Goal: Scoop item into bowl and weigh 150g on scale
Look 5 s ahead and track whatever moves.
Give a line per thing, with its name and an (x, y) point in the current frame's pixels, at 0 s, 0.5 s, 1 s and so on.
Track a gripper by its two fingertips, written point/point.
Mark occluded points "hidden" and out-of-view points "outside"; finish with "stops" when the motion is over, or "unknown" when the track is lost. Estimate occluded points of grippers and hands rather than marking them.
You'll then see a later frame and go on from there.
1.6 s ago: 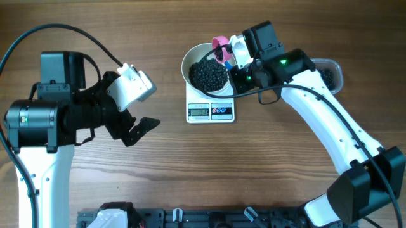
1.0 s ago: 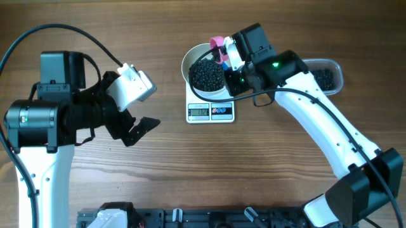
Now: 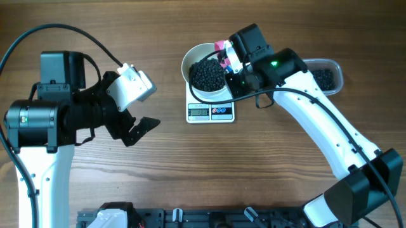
robot's right gripper: (235, 82)/(236, 82) (235, 84)/(236, 84) (230, 86)/(231, 86) (229, 85)/(230, 84) (231, 78)/(232, 78) (230, 83)/(231, 83) (229, 80)/(230, 80) (233, 75)/(234, 74) (283, 91)/(284, 91) (320, 94)/(321, 94) (314, 95)/(315, 95)

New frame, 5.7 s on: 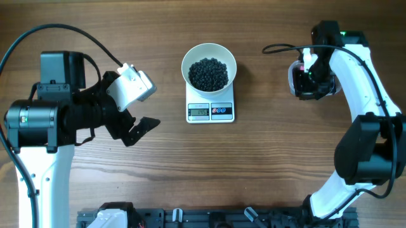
pink scoop with blue handle: (304, 72) (307, 77) (314, 82) (315, 78) (292, 60) (236, 45) (227, 46) (230, 48) stops
robot's right gripper: (301, 98)/(302, 98) (305, 97)/(306, 97) (313, 98)/(314, 99) (316, 94)/(317, 95) (296, 79)/(297, 79) (228, 68)/(229, 68) (229, 68)/(229, 68) (233, 75)/(234, 75) (231, 74)/(232, 74) (234, 76)/(234, 75) (232, 72)/(233, 72)

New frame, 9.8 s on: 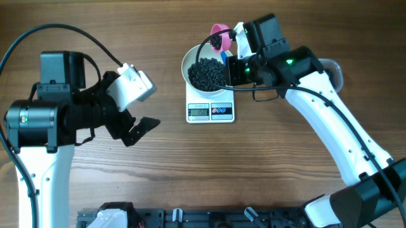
pink scoop with blue handle: (223, 46) (224, 44) (226, 40) (229, 36) (240, 32) (254, 28) (270, 32) (287, 40) (303, 52) (320, 61) (329, 60)
robot's right gripper: (226, 70)/(226, 70) (225, 70)/(226, 70) (227, 65)/(227, 65) (231, 61)/(232, 61) (240, 56)/(241, 56) (252, 52)/(252, 52) (269, 53)/(270, 53) (283, 62)/(284, 63) (299, 72)/(299, 73) (314, 87)/(314, 87) (326, 86)/(327, 87)

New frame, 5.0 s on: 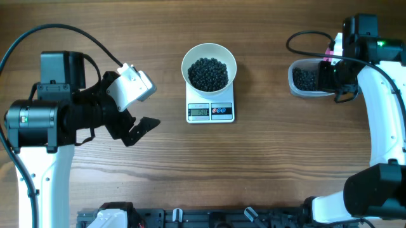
pink scoop with blue handle: (330, 60) (334, 62) (335, 65) hidden hidden (328, 59) (330, 55) (335, 76) (312, 108) (288, 119) (286, 122)
robot's right gripper: (326, 86)/(327, 87) (331, 87)/(332, 87) (335, 94)/(336, 94) (335, 93)/(336, 93) (339, 90)/(340, 90) (320, 86)/(321, 86) (328, 76)/(329, 77) (333, 107)/(334, 107) (294, 127)/(295, 127) (279, 133)/(279, 133) (276, 131)/(276, 132)

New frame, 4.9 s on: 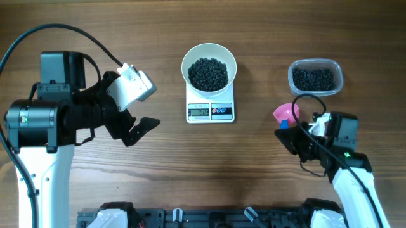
robot's right gripper: (277, 131)/(277, 132) (272, 134)/(274, 139) (269, 130)/(278, 148) (274, 131)/(285, 155) (286, 111)/(297, 135) (313, 91)/(322, 104) (309, 112)/(300, 140) (314, 110)/(317, 134) (322, 118)/(346, 131) (319, 121)/(346, 130) (316, 119)/(347, 125)

